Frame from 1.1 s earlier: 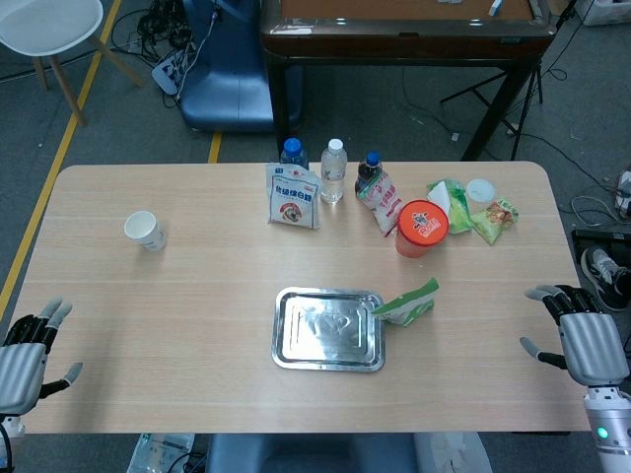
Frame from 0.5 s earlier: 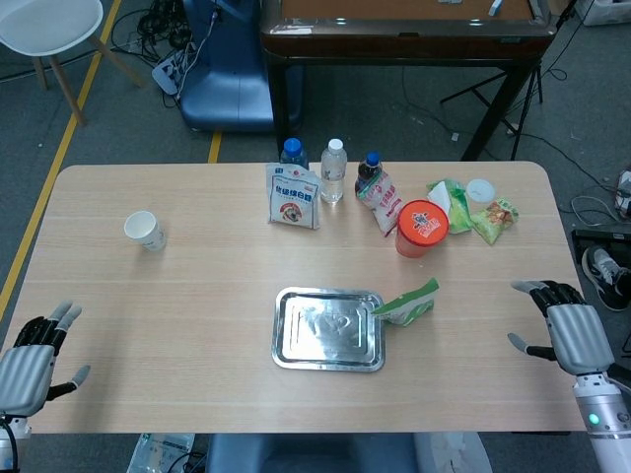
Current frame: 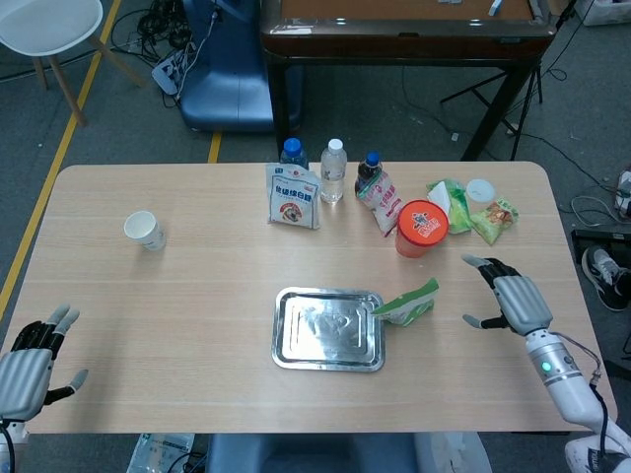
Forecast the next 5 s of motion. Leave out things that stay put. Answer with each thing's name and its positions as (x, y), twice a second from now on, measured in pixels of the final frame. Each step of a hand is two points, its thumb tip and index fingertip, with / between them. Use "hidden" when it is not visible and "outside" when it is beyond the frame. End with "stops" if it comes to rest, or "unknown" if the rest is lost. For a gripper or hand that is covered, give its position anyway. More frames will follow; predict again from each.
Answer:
green and white pouch: (408, 305) (408, 305) (405, 308) (406, 307) (404, 307) (402, 307) (400, 305) (390, 297) (370, 300) (357, 309) (360, 313)
left robot hand: (86, 371)/(78, 312) (91, 371)/(85, 311) (92, 373)/(87, 313) (94, 374)/(89, 314) (92, 376)/(87, 316) (94, 376)/(90, 317) (95, 376)/(90, 317) (93, 375)/(88, 316) (89, 376)/(84, 317) stops
right robot hand: (464, 316)/(463, 257) (423, 319)/(413, 263) (423, 334)/(415, 280) (425, 330)/(419, 279) (412, 332)/(405, 291) (410, 327)/(406, 295) (413, 323)/(408, 298) (409, 318)/(403, 293) (395, 314)/(383, 294) (384, 317)/(366, 300) (384, 320)/(366, 303)

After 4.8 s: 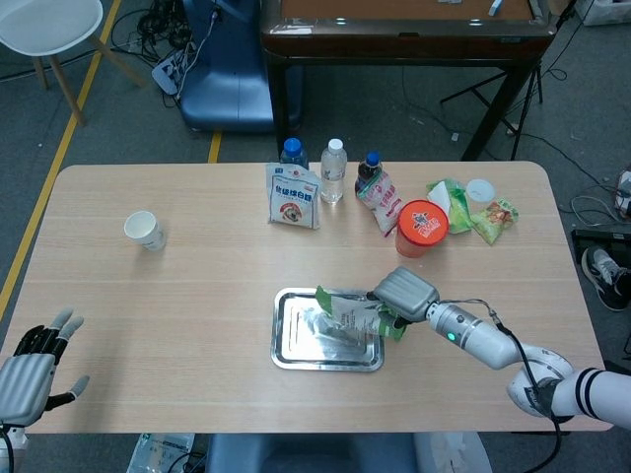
green and white pouch: (360, 313) (361, 313) (366, 301) (374, 302) (379, 304) (384, 303) (386, 304) (389, 313) (407, 322) (420, 329) (423, 331)
left robot hand: (88, 376)/(83, 318) (87, 377)/(82, 318) (90, 378)/(84, 319) (93, 381)/(88, 321) (98, 382)/(94, 323) (101, 384)/(97, 326) (104, 386)/(101, 328) (107, 388)/(105, 330) (109, 390)/(107, 331) (112, 388)/(110, 330) (110, 383)/(109, 323)
right robot hand: (385, 320)/(366, 303) (384, 320)/(366, 304) (389, 312)/(376, 296) (396, 317)/(387, 298) (400, 322)/(393, 301) (403, 323)/(396, 301) (404, 323)/(398, 302) (407, 329)/(401, 307) (420, 337)/(415, 309) (436, 343)/(430, 307) (457, 344)/(450, 298)

